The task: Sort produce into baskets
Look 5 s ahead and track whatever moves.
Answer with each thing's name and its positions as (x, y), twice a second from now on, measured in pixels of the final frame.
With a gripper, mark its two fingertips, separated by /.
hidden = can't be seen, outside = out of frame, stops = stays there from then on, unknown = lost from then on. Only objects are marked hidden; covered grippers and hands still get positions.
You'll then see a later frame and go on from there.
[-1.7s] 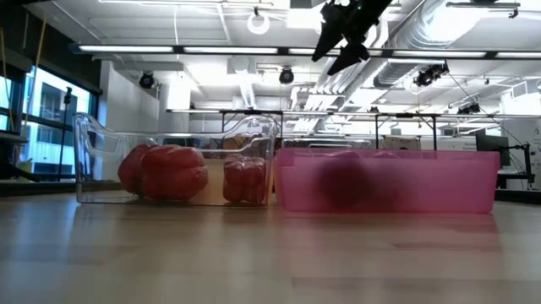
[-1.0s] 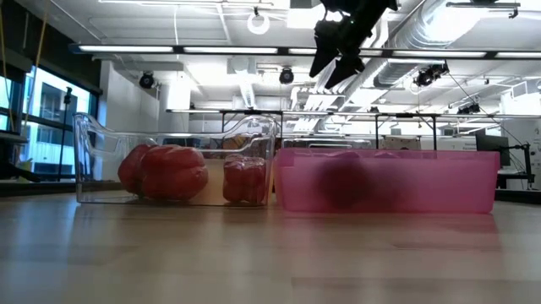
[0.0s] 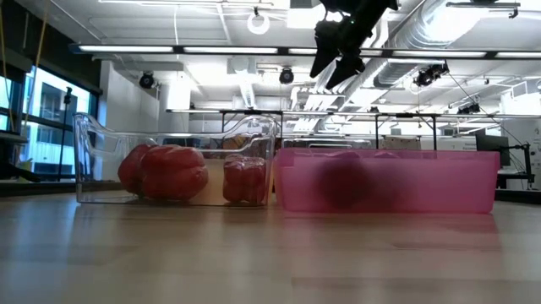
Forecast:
red apple: hidden hidden hidden hidden hidden (202, 65) (302, 95) (323, 118) (334, 174) (339, 179) (337, 178)
dark red round fruit: (344, 182) (344, 182) (344, 182) (344, 182) (344, 182) (344, 182) (344, 182) (342, 182) (333, 183) (323, 183) (324, 184)
robot's left gripper: outside outside outside outside outside (237, 86)/(244, 74) (318, 105)/(337, 88) (327, 117)/(348, 96) (276, 79)/(289, 50) (233, 51)/(249, 35) (220, 53)/(236, 40)
robot's right gripper: (313, 78)/(327, 89) (315, 79)/(329, 90) (319, 81)/(333, 92) (319, 81)/(333, 92) (321, 80)/(333, 89) (335, 61)/(346, 73) (351, 36)/(362, 52) (357, 33)/(367, 49) (370, 36)/(378, 59) (493, 40)/(514, 81) outside

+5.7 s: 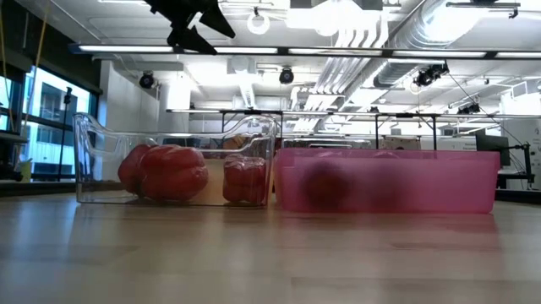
dark green bell pepper: hidden hidden (531, 66) (478, 76) (425, 87) (384, 98) (393, 109) (399, 118) (394, 126) (391, 163) (390, 178)
robot's left gripper: (217, 53)/(234, 38) (209, 41)/(225, 28) outside (194, 40)/(203, 7) (208, 43)/(213, 1) (208, 40)/outside (207, 40)/outside (207, 41)/outside (207, 41)/outside (205, 40)/outside (203, 36)/outside
robot's right gripper: outside outside outside (394, 107)/(404, 116) (387, 105)/(395, 112) (372, 105)/(382, 117) (388, 121)/(395, 130) (386, 127)/(399, 140) (383, 128)/(398, 143) (373, 112)/(392, 133) (349, 34)/(359, 58)

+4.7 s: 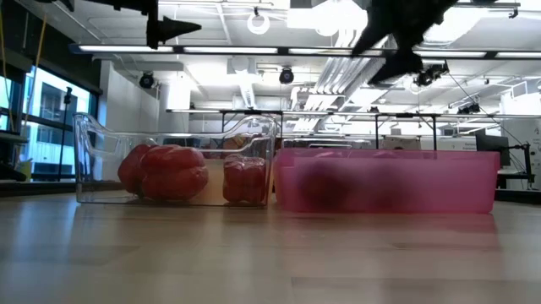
robot's left gripper: (203, 26)/outside (188, 58)/(189, 12) (156, 66)/(153, 43) (151, 69)/(151, 68) (151, 73)/(151, 73) (151, 73)/(151, 73) (151, 73)/(151, 73) (146, 77)/(146, 77) stops
robot's right gripper: (352, 64)/(367, 88) (351, 35)/(361, 58) (356, 31)/(365, 59) (406, 31)/(406, 62) (410, 56)/(404, 70) (410, 100)/(410, 100) (420, 116)/(420, 116) (421, 112)/(421, 112) (430, 54)/(430, 54) (429, 66)/(429, 66) (429, 71)/(429, 71)

